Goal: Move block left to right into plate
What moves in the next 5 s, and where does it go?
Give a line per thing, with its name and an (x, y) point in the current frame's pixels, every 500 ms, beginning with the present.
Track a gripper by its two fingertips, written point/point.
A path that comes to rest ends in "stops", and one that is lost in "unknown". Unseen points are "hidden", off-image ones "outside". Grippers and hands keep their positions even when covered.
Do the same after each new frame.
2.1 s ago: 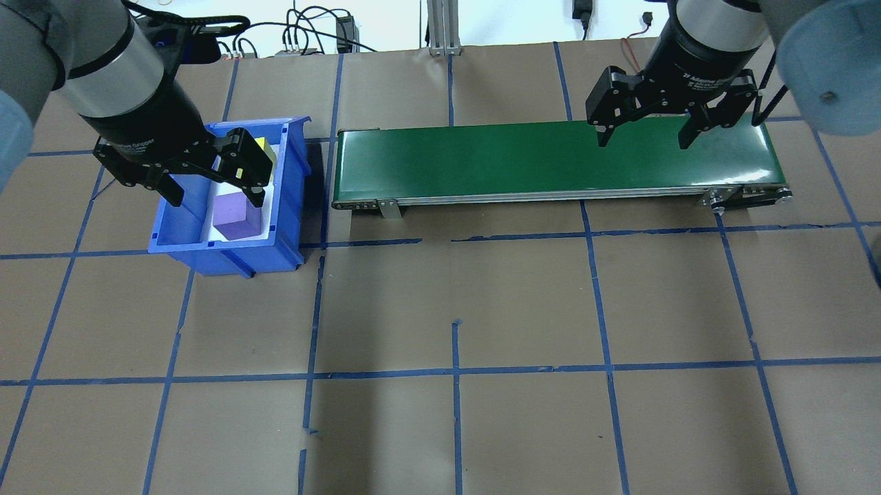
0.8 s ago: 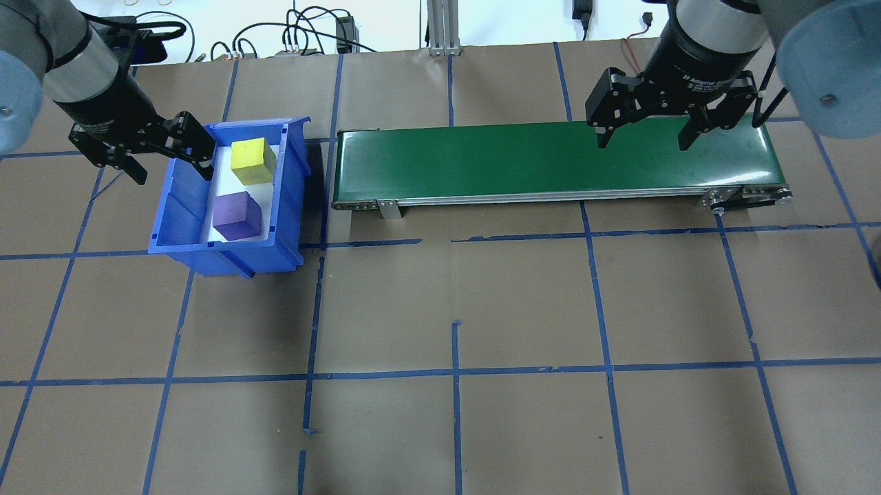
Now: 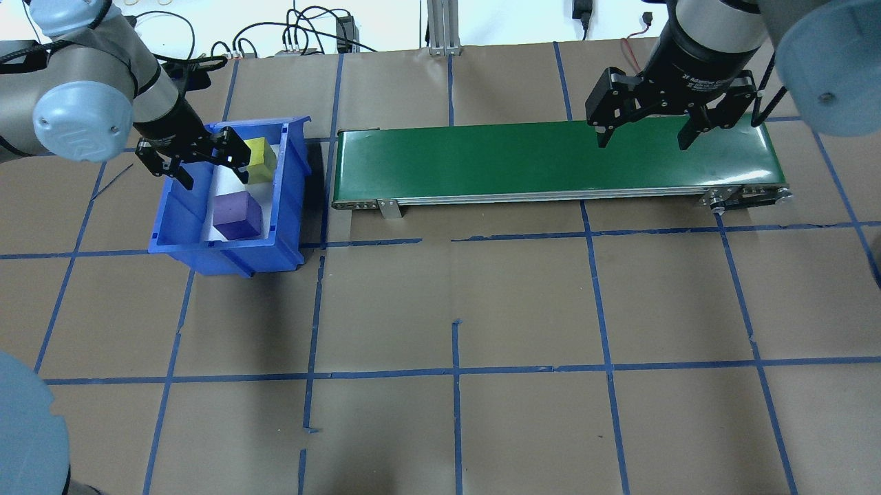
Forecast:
purple cube: (237, 216) (237, 216) (234, 204) (210, 148) (239, 117) (321, 142) (377, 158) (399, 157) (417, 155) (435, 154) (453, 153)
robot's left gripper: (204, 192)/(253, 186) (231, 217)/(258, 214) (237, 204)/(244, 204) (211, 143)/(219, 143) (270, 120)/(278, 121) (333, 144)/(370, 150) (345, 147)/(392, 152) (294, 118)/(345, 120) (208, 124)/(258, 116) (214, 142)/(260, 131) (229, 157)/(268, 147)

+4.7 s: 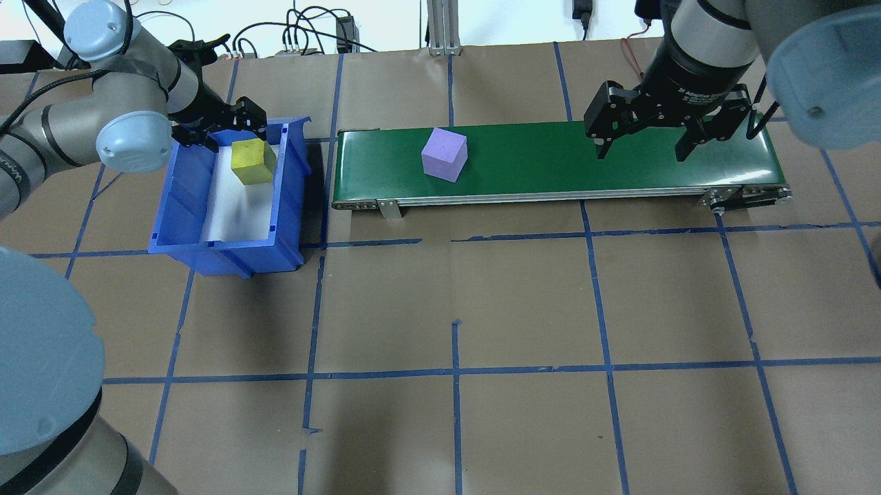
purple cube: (445, 154) (462, 153) (479, 153) (498, 151) (513, 151) (530, 150) (550, 150) (569, 149) (586, 147) (606, 147) (625, 146)
yellow cube: (253, 161) (253, 161) (234, 130) (255, 87) (316, 130) (354, 160) (380, 166) (397, 164) (415, 162) (433, 162) (452, 161)
robot's left gripper: (218, 147)/(263, 136) (246, 166)/(266, 161) (233, 139)/(252, 136) (246, 84)/(268, 83) (323, 138)/(345, 140) (337, 155)/(381, 160) (314, 135)/(362, 143) (231, 145)/(292, 151) (153, 175)/(226, 181) (147, 182)/(221, 189) (152, 186)/(225, 193)
robot's right gripper: (601, 153)/(675, 155) (601, 153)/(676, 156) (601, 154)/(675, 156) (601, 154)/(675, 157) (602, 156)/(676, 159) (602, 156)/(676, 159) (601, 156)/(675, 159) (601, 157)/(675, 160) (608, 145)/(682, 147) (651, 114)/(719, 124) (669, 82)/(727, 101)

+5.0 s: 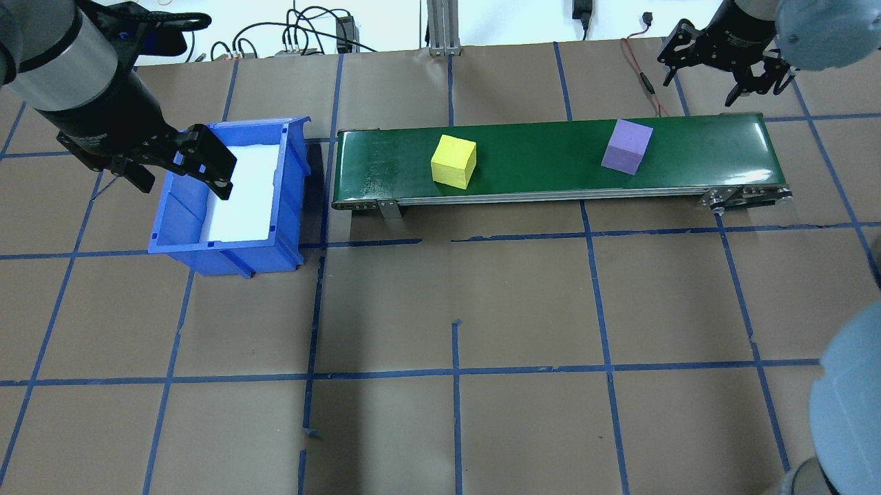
purple cube: (626, 146) (644, 146) (662, 145) (681, 144) (695, 144) (709, 139) (828, 174) hidden hidden hidden hidden
yellow cube: (453, 161) (471, 161) (489, 160) (507, 159) (524, 157) (535, 157) (557, 156) (577, 155) (594, 154) (612, 154) (630, 153)
robot's left gripper: (153, 186)/(225, 193) (161, 185)/(232, 193) (171, 188)/(241, 194) (174, 180)/(243, 184) (175, 178)/(244, 181) (175, 178)/(245, 179) (169, 177)/(240, 178) (152, 180)/(226, 181) stops
robot's right gripper: (670, 82)/(727, 101) (674, 91)/(726, 112) (672, 107)/(723, 129) (663, 127)/(710, 150) (683, 151)/(701, 160) (719, 139)/(735, 147) (836, 162)/(852, 170) outside outside outside (807, 124)/(863, 151)

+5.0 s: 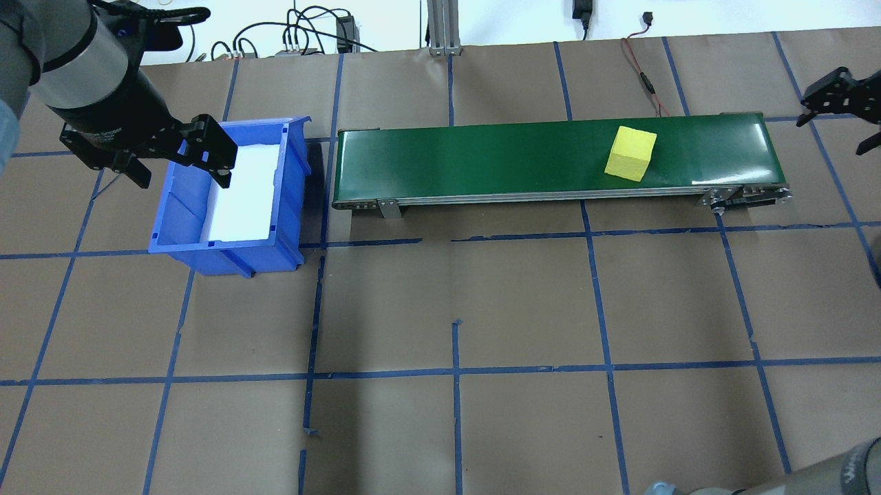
yellow cube: (630, 153) (649, 152) (664, 151) (685, 150) (700, 150) (708, 151) (723, 150) (793, 169) (851, 187) hidden hidden
robot's right gripper: (801, 123)/(857, 150) (737, 116)/(789, 145) (730, 119)/(782, 148) (702, 108)/(747, 140) (684, 114)/(727, 144) (690, 141)/(720, 160) (701, 145)/(723, 157) (786, 163)/(811, 178) outside outside outside

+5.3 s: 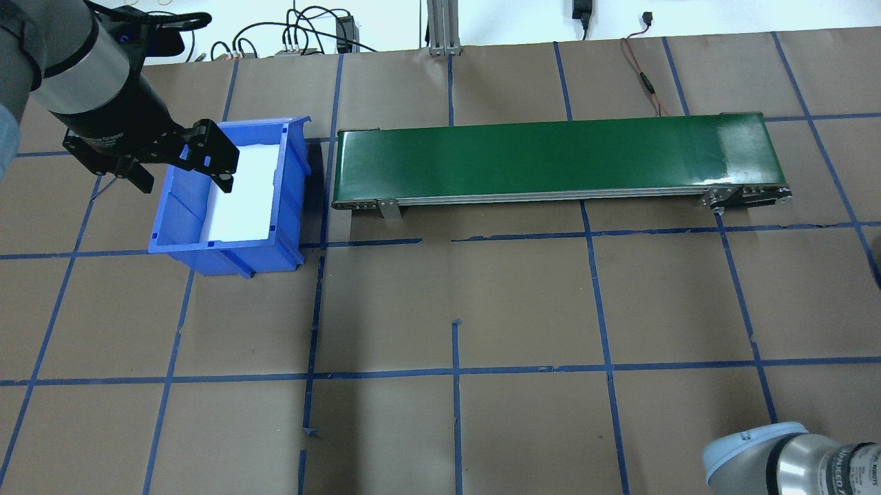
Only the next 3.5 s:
robot's right gripper: outside outside outside (867, 134)/outside (754, 119)/(821, 121) (645, 119)/(715, 126) (573, 119)/(643, 141) (569, 107)/(641, 130)

